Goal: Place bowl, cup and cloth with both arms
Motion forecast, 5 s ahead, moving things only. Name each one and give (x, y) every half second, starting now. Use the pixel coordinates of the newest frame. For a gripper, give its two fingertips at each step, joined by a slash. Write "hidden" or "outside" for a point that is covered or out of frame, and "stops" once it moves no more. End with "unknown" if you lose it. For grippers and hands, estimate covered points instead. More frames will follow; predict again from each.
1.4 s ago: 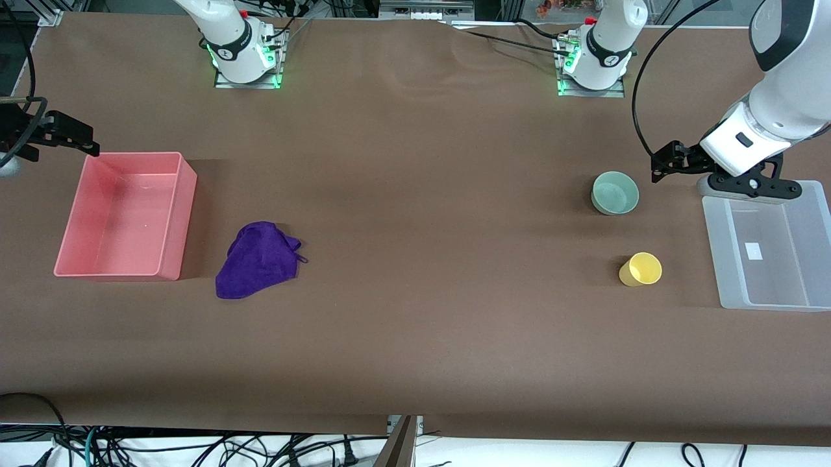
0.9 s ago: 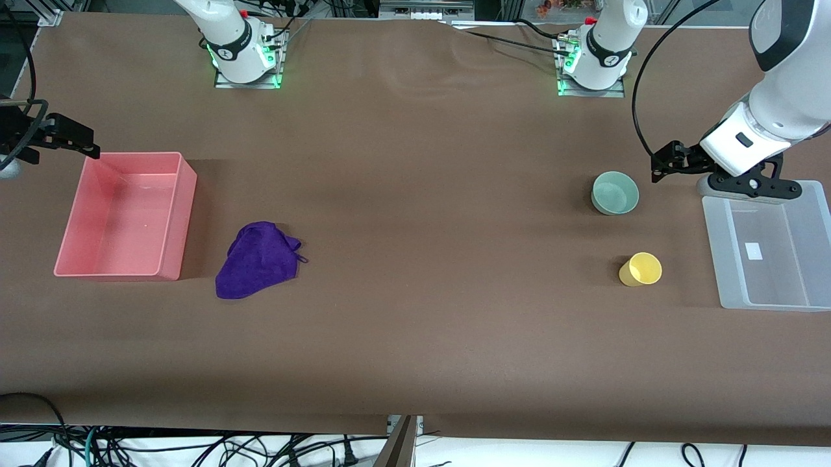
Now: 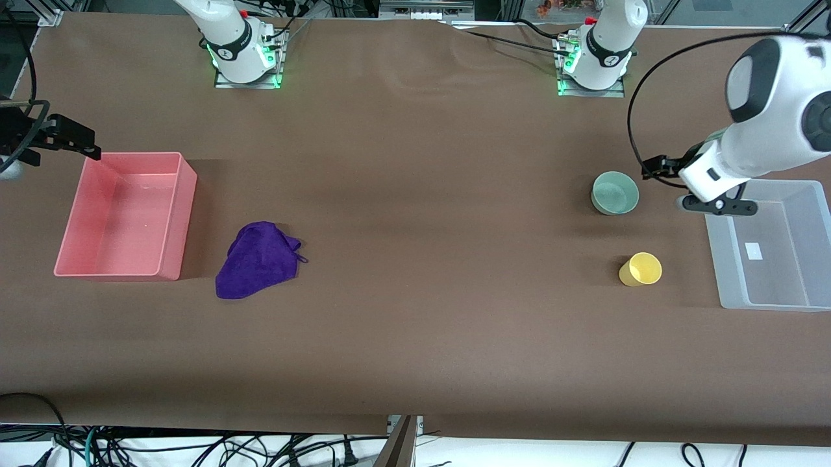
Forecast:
green bowl: (614, 193) (614, 193) (614, 193) (640, 188) (667, 183) (711, 209) (757, 236) (762, 241) (762, 241) hidden hidden
purple cloth: (258, 259) (258, 259) (258, 259) (258, 259) (258, 259) (251, 259) (242, 259) (132, 206) (89, 199) (112, 207) (138, 215)
robot's left gripper: (646, 175)/(688, 179) (623, 185)/(657, 197) (627, 197)/(647, 205) (632, 202)/(633, 202) (678, 195)/(680, 196) (772, 208)/(773, 208) (779, 246)/(780, 247) (791, 238)/(814, 251) (736, 246)/(774, 264) (652, 269)/(686, 277) (648, 270)/(662, 273)
robot's right gripper: (40, 160)/(96, 154) (83, 189)/(133, 182) (162, 227)/(202, 224) (231, 239)/(266, 238) (251, 236)/(284, 235) (262, 240)/(276, 240) (237, 241)/(239, 240) (105, 189)/(108, 188) (49, 181)/(52, 180) (103, 197)/(105, 196) (112, 204)/(124, 200)

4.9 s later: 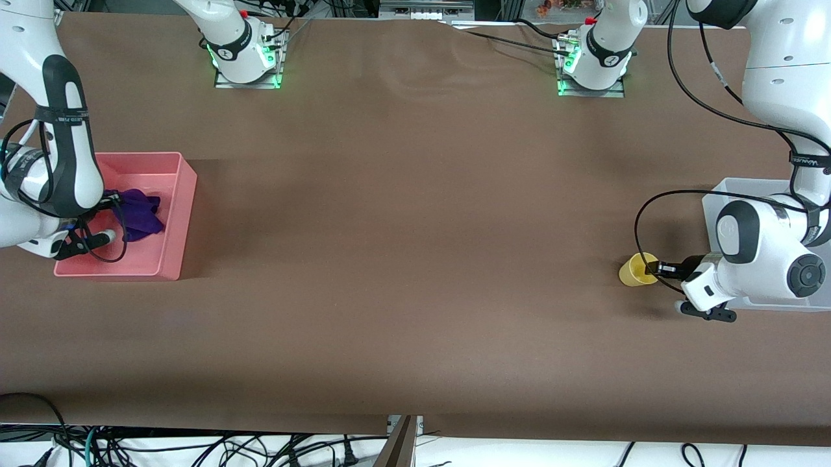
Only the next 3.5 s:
yellow cup: (640, 270) (648, 267) (703, 250) (768, 234) (766, 239) (769, 241) hidden (769, 241)
robot's left gripper: (646, 270)/(666, 273) (655, 271)/(656, 271) (722, 252)/(724, 252) (804, 232)/(805, 232) (786, 237)/(797, 241) (773, 229)/(814, 244) (695, 202)/(742, 215) (663, 184)/(713, 193)
robot's right gripper: (115, 202)/(121, 200) (67, 206)/(100, 194) (45, 191)/(96, 172) (21, 184)/(79, 169) (39, 174)/(95, 167) stops

